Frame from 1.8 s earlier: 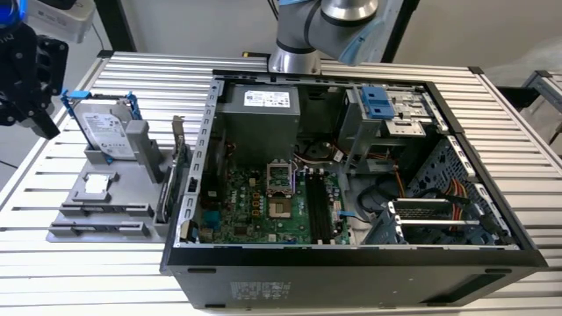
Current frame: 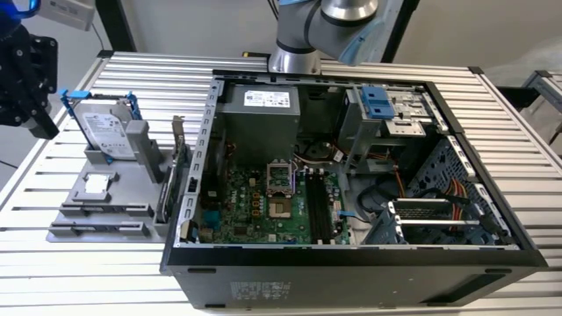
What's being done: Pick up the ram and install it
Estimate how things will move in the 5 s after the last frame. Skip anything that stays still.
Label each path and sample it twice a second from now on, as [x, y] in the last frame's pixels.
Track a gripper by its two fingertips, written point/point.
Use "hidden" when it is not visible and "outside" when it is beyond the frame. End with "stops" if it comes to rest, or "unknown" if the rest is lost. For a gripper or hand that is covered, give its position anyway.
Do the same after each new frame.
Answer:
gripper: [48, 133]/[48, 133] [48, 134]/[48, 134] [47, 134]/[47, 134] [47, 134]/[47, 134] [47, 134]/[47, 134] [47, 134]/[47, 134] [56, 102]/[23, 155] stops

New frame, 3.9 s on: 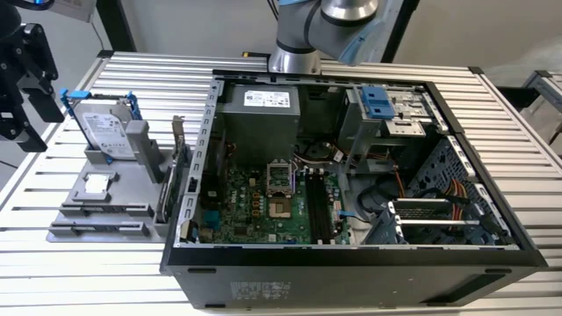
gripper: [57, 102]/[24, 155] [57, 102]/[24, 156] [58, 103]/[25, 156] [58, 104]/[26, 157] [59, 105]/[27, 158] [60, 106]/[28, 159] [61, 107]/[28, 160] [61, 108]/[29, 161] stops

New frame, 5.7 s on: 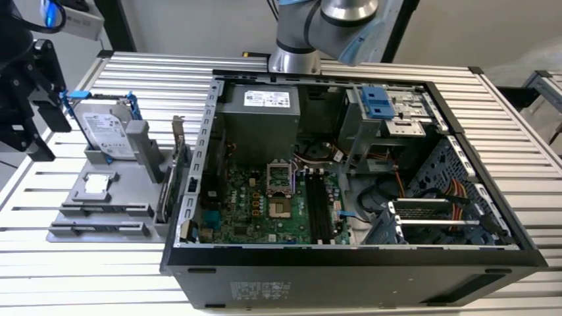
gripper: [64, 112]/[33, 165] [65, 114]/[34, 166] [65, 115]/[35, 167] [66, 116]/[36, 169] [67, 117]/[37, 170] [68, 119]/[38, 171] [69, 121]/[40, 173] [70, 122]/[41, 175] [71, 124]/[42, 176] stops

